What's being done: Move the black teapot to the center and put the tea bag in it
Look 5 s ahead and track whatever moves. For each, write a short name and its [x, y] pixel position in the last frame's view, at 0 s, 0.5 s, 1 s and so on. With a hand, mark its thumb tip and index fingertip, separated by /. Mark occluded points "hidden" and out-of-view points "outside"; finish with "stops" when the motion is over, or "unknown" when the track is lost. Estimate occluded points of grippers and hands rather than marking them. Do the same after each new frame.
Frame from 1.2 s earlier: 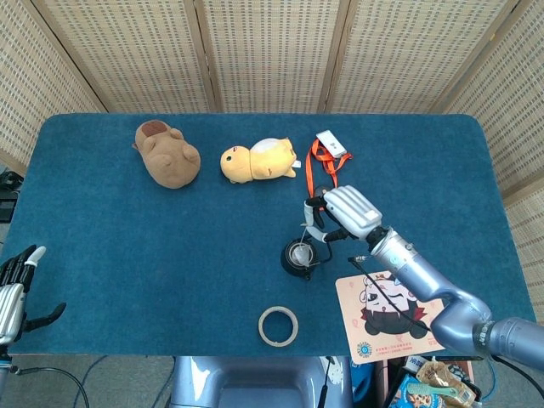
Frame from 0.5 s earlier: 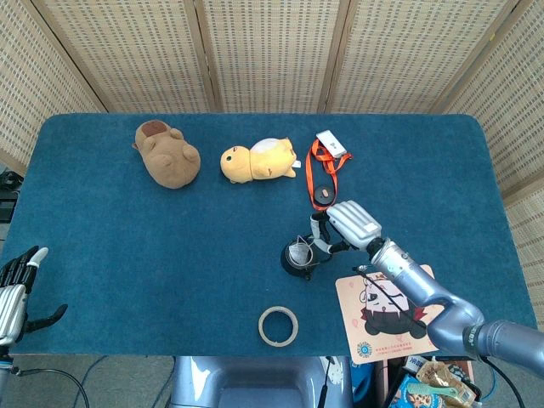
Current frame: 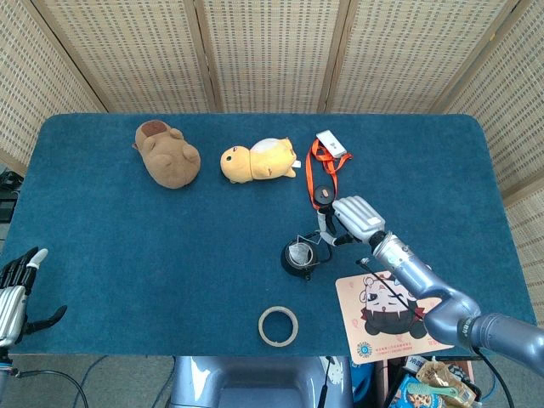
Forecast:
right robot hand: [321, 234]/[323, 230] [320, 224]/[322, 220] [323, 217]/[325, 214] [325, 226]/[312, 177] [324, 236]/[306, 192] [318, 247]/[300, 230] [313, 258]/[303, 244] [313, 263]/[302, 247] [316, 264]/[305, 250] [316, 267]/[305, 253] [318, 261]/[303, 246]

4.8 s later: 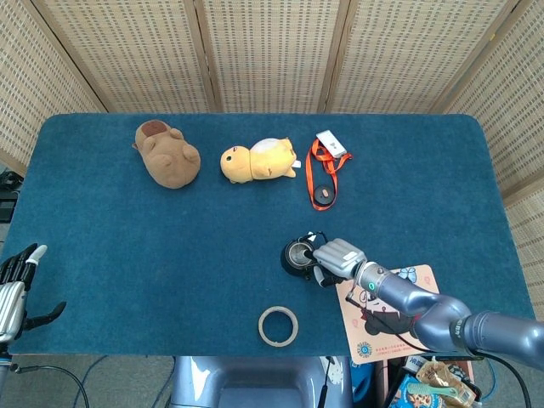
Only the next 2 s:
left robot hand: [65, 303]/[46, 247] [61, 300]/[39, 244] [58, 298]/[34, 242] [67, 300]/[45, 243] [71, 302]/[52, 245]
right robot hand: [315, 268]/[304, 253] [321, 252]/[301, 236] [344, 240]/[331, 210] [392, 239]/[384, 201] [429, 258]/[423, 218]

